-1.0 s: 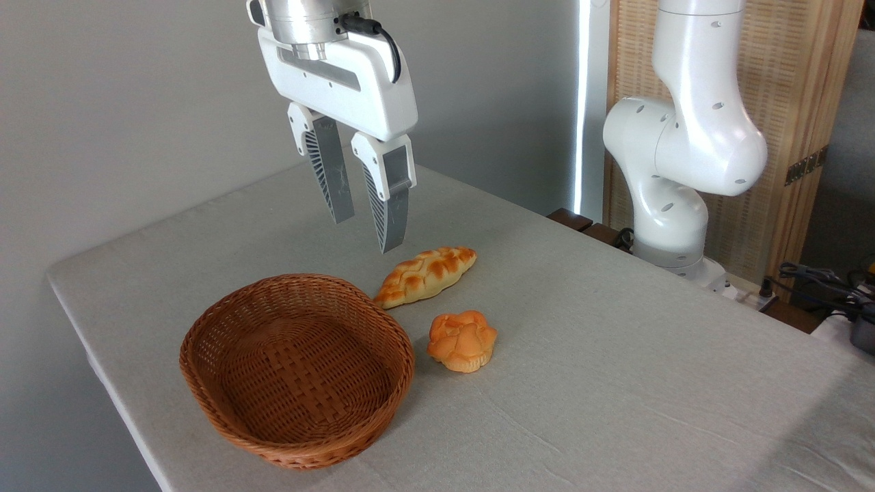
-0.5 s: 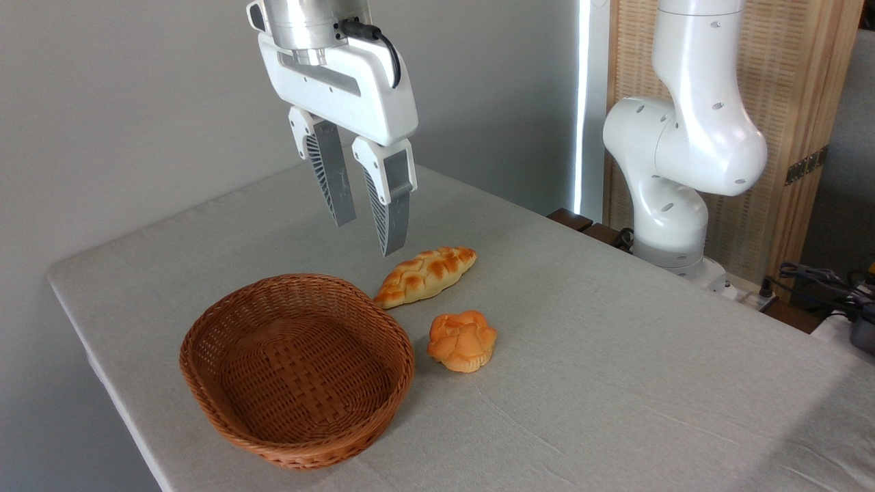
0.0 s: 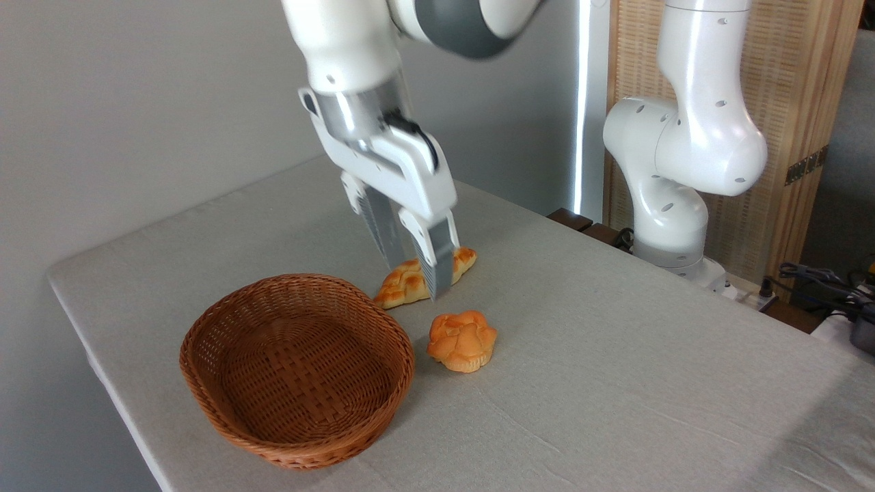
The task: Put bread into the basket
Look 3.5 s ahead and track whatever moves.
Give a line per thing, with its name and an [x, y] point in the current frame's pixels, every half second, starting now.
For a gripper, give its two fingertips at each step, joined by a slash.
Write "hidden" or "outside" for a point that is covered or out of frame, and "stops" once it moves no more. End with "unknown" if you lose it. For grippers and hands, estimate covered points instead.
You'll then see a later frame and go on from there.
round orange bread roll: [462, 340] [462, 340] [462, 340] [431, 318] [358, 333] [328, 362] [326, 383] [327, 387]
robot gripper: [396, 267]/[440, 295] [442, 320]/[484, 347] [451, 331]/[481, 351] [425, 308]/[445, 321] [357, 321]/[367, 332] [331, 351]/[334, 365] [315, 337]/[325, 373] [331, 247]/[368, 280]

